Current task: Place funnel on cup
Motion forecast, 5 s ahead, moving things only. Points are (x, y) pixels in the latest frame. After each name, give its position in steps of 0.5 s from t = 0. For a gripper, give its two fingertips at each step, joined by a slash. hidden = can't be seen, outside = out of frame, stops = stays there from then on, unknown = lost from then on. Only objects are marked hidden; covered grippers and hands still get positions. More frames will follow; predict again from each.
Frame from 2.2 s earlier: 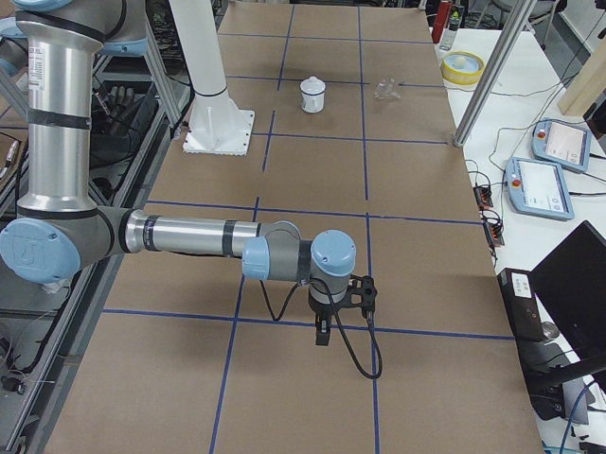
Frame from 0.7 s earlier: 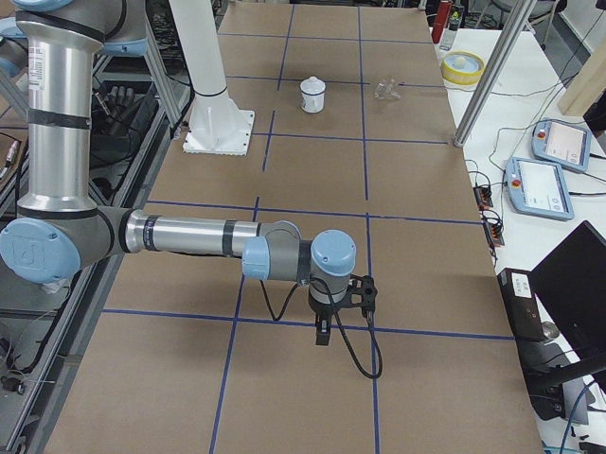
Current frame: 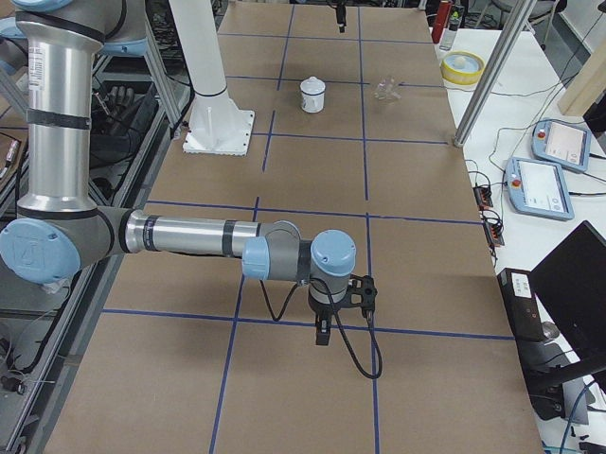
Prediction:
white lid with knob: (312, 84) (312, 84) (312, 84) (312, 84) (312, 85) (314, 81) (317, 75) (319, 67) (313, 71) (307, 80) (305, 82)
robot's left gripper: (342, 32)/(340, 37) (318, 64)/(320, 73) (305, 76)/(308, 86) (307, 77)/(310, 87) (308, 79)/(310, 88) (308, 80)/(310, 88) (312, 81)/(314, 85) (315, 64)/(316, 67) (308, 60)/(307, 63) (303, 78)/(303, 82) (302, 81)/(301, 86)

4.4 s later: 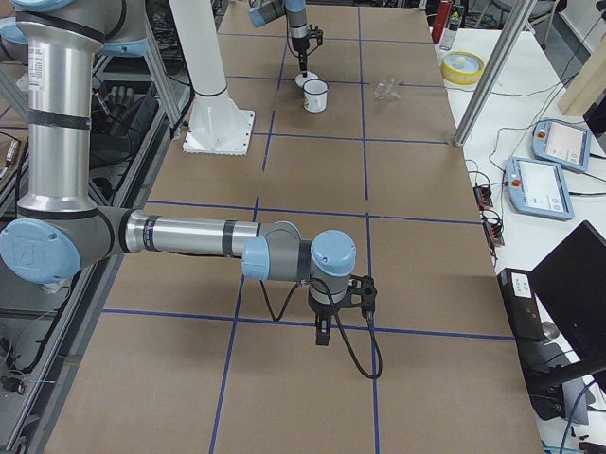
clear funnel: (386, 90) (386, 90) (386, 90) (386, 90) (386, 90) (386, 90) (386, 90) (386, 90) (386, 90) (384, 79) (382, 68)
robot's left gripper: (304, 76)/(304, 80) (302, 81)/(301, 86) (305, 73)/(304, 82) (335, 58)/(340, 62) (366, 74)/(378, 72) (373, 91)/(387, 86) (380, 87)/(394, 81) (384, 84)/(398, 78) (384, 88)/(396, 83) (391, 86)/(392, 85) (394, 72)/(394, 72)

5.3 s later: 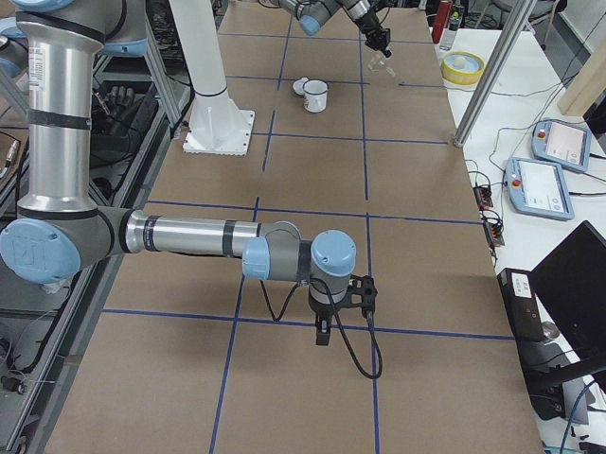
clear funnel: (381, 62) (346, 52) (329, 55) (322, 68) (315, 80) stops
robot's left gripper: (386, 60)/(387, 60) (354, 50)/(355, 50) (322, 62)/(322, 62) (319, 82)/(319, 82) (316, 90)/(317, 90) (313, 94)/(313, 95) (312, 93)/(313, 97) (322, 69)/(323, 79) (346, 24)/(341, 34) outside outside

